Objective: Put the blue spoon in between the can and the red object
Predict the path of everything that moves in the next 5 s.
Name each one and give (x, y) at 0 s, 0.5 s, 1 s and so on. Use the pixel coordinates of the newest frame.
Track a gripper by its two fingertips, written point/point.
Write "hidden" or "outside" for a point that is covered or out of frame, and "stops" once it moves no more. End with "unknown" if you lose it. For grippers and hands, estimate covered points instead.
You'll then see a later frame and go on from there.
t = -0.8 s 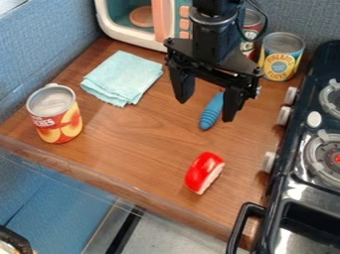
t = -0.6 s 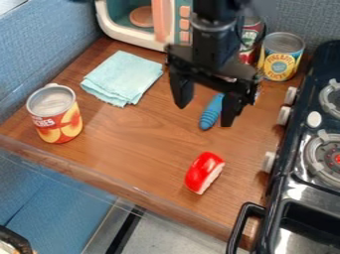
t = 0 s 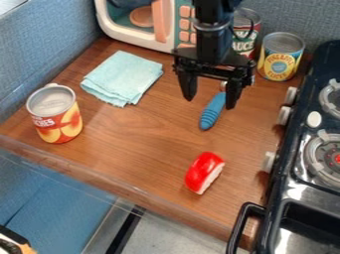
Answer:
spoon with blue handle: (219, 99) (217, 97) (204, 83) (191, 70) (142, 57) (71, 59) (22, 72) (14, 93) (17, 107) (19, 106) (12, 95)
black robot gripper: (189, 101)/(229, 109) (195, 109)/(232, 116) (184, 96)/(214, 101) (173, 82)/(196, 86) (122, 68)/(142, 72) (48, 73)/(65, 78) (0, 91)/(7, 97) (0, 111)/(0, 117) (0, 124)/(5, 130) (0, 124)/(7, 130) (0, 116)/(5, 122)

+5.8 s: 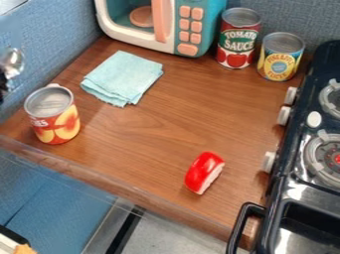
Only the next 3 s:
spoon with blue handle: (2, 78) (29, 108) (62, 127) (103, 131) (136, 132) (156, 127) (166, 138)
sliced peaches can: (52, 114) (71, 119) (85, 121) (89, 121) stops
black robot gripper: (0, 103)/(0, 109) (14, 127)/(26, 134) (39, 144)/(59, 150) (81, 148)/(102, 154) (116, 148)/(136, 154) (137, 144)/(157, 148) (147, 152)/(165, 157)

